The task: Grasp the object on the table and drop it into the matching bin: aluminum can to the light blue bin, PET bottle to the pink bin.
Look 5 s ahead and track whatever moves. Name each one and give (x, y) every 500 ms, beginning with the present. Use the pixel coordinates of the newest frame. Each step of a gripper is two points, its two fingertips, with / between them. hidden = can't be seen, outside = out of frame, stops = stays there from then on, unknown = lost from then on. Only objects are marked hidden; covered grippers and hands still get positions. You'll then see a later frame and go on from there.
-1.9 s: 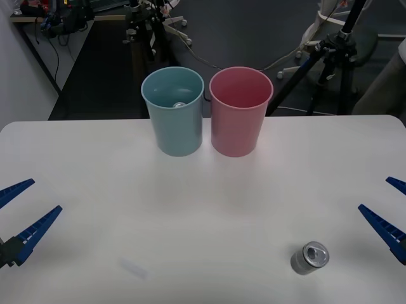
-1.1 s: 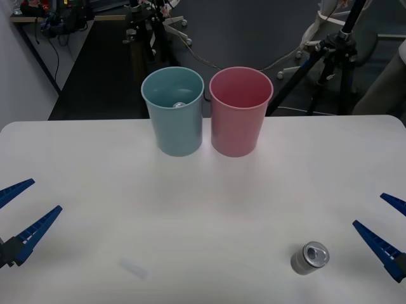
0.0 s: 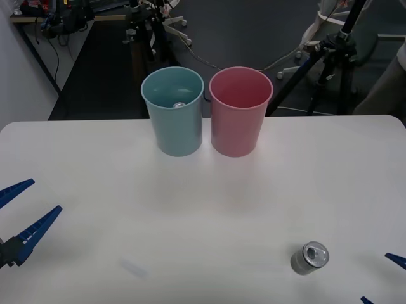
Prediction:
aluminum soda can: (310, 258) (310, 258) (310, 258) (310, 258) (310, 258) (310, 258) (310, 258) (309, 257) (307, 252) (308, 232) (299, 195)
robot's right gripper: (367, 298)/(388, 258) outside/(377, 273) outside/(355, 268) (315, 288)/(338, 252) (301, 280)/(323, 245) (290, 270)/(313, 237) (284, 265)/(305, 234) (293, 252)/(297, 247) (294, 250)/(296, 247) (294, 227)/(296, 225) (285, 186)/(287, 184)

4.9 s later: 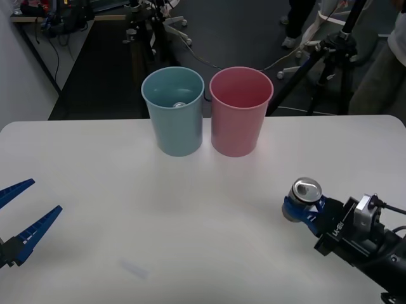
aluminum soda can: (302, 199) (280, 163) (255, 127) (228, 91) (211, 71) (195, 56) (180, 41) (175, 41) (174, 80) (175, 104) (177, 104)
robot's right gripper: (288, 192)/(289, 190) (267, 154)/(269, 152) (239, 113)/(242, 112) (214, 80)/(217, 78) (193, 54)/(196, 53) (179, 38)/(182, 38) (173, 35)/(175, 34) (166, 36)/(171, 35) (148, 38)/(185, 29) (145, 38)/(184, 29) (157, 43)/(196, 31)

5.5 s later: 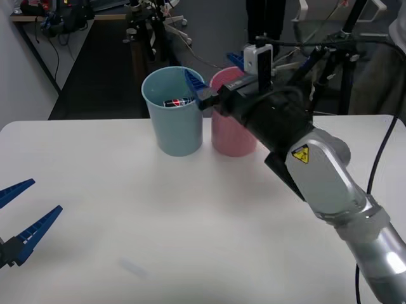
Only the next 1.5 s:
robot's right gripper: (191, 74)/(228, 58) (245, 106)/(279, 86) (303, 137)/(332, 113) (351, 170)/(379, 149)

